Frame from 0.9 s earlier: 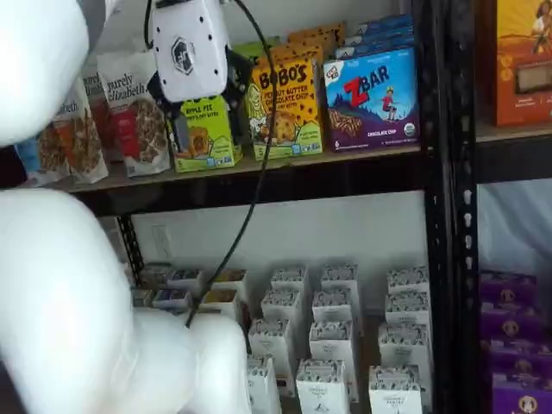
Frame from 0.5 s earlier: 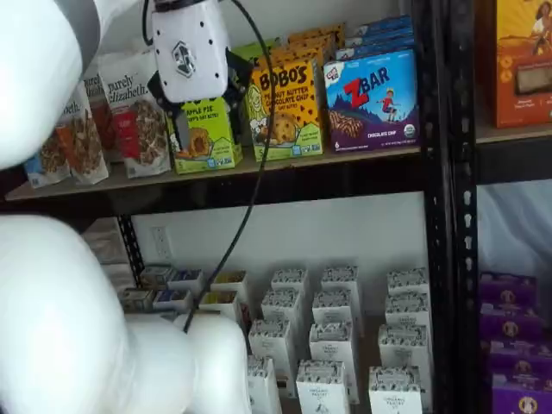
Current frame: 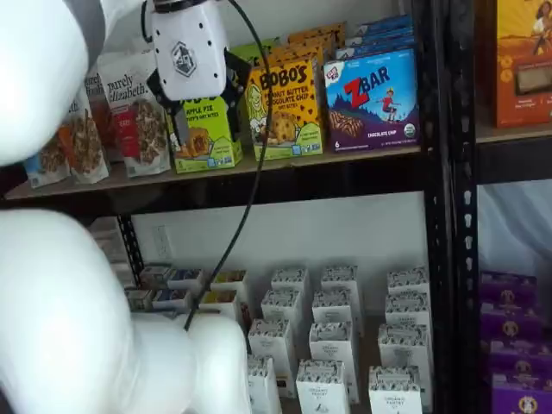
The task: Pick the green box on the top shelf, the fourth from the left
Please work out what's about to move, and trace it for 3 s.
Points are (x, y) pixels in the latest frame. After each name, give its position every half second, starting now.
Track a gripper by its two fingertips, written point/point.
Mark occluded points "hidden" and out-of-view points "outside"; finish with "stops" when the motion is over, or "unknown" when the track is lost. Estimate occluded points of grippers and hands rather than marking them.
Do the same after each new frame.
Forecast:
white gripper with black fingers: (181, 146)/(235, 141) (179, 125)/(230, 122) (169, 102)/(218, 97) (164, 95)/(211, 91) (158, 89)/(204, 84) (153, 82)/(197, 78) (151, 78)/(195, 73)

